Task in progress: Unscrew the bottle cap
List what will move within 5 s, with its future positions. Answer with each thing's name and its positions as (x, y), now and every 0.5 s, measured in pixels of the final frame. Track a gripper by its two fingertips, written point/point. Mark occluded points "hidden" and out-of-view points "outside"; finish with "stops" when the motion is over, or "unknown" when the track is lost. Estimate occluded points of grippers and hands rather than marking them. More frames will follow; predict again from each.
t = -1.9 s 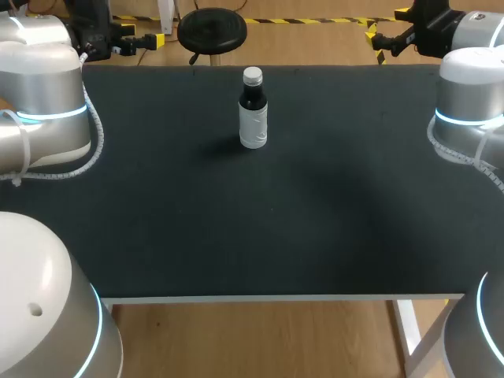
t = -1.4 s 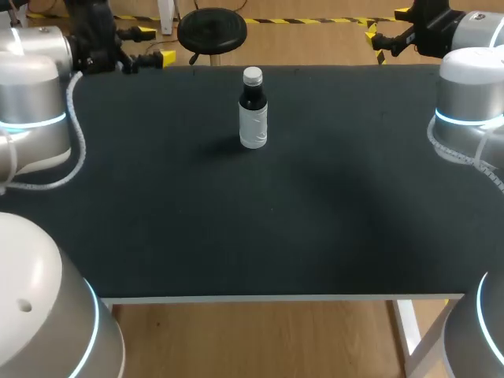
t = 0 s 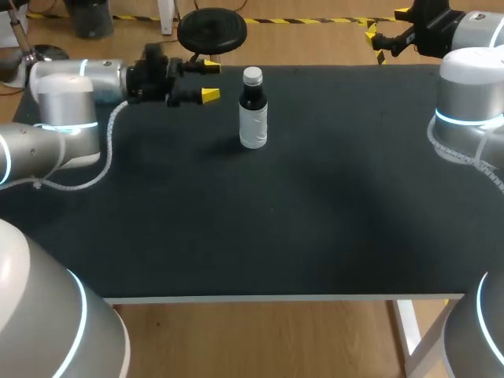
robot's left gripper: (221, 67)/(220, 89) (236, 69)/(232, 91) (256, 72)/(250, 93) (267, 73)/(260, 94) (269, 73)/(260, 94) (268, 73)/(259, 94) (268, 77)/(261, 91) (263, 76)/(258, 86) stops

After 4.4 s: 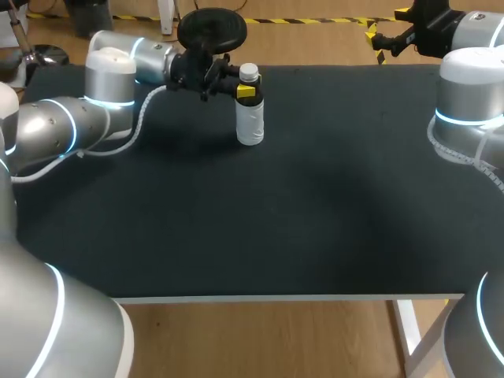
robot's right gripper: (366, 34)/(392, 14) (366, 34)/(392, 14) (366, 34)/(392, 14) (366, 34)/(392, 14) (346, 30)/(371, 11) (299, 48)/(325, 30) (268, 65)/(294, 45) (242, 75)/(269, 55) (231, 76)/(259, 58) (230, 75)/(258, 59) (230, 71)/(257, 56)

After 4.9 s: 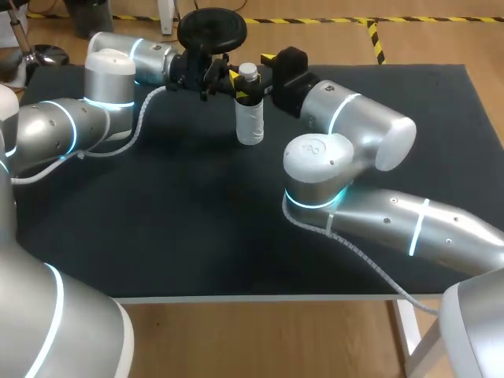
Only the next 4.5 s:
white bottle cap: (248, 72) (248, 72) (248, 72) (248, 72) (249, 72) (251, 71) (253, 71) (252, 71) (263, 50) (316, 57)
robot's right gripper: (230, 72)/(258, 57) (229, 70)/(257, 56) (229, 72)/(257, 58) (234, 69)/(254, 59) (237, 67)/(249, 61) (237, 67)/(247, 60) (243, 69)/(248, 59) (244, 71)/(244, 61) (251, 52)/(247, 42) (312, 57)/(307, 50)

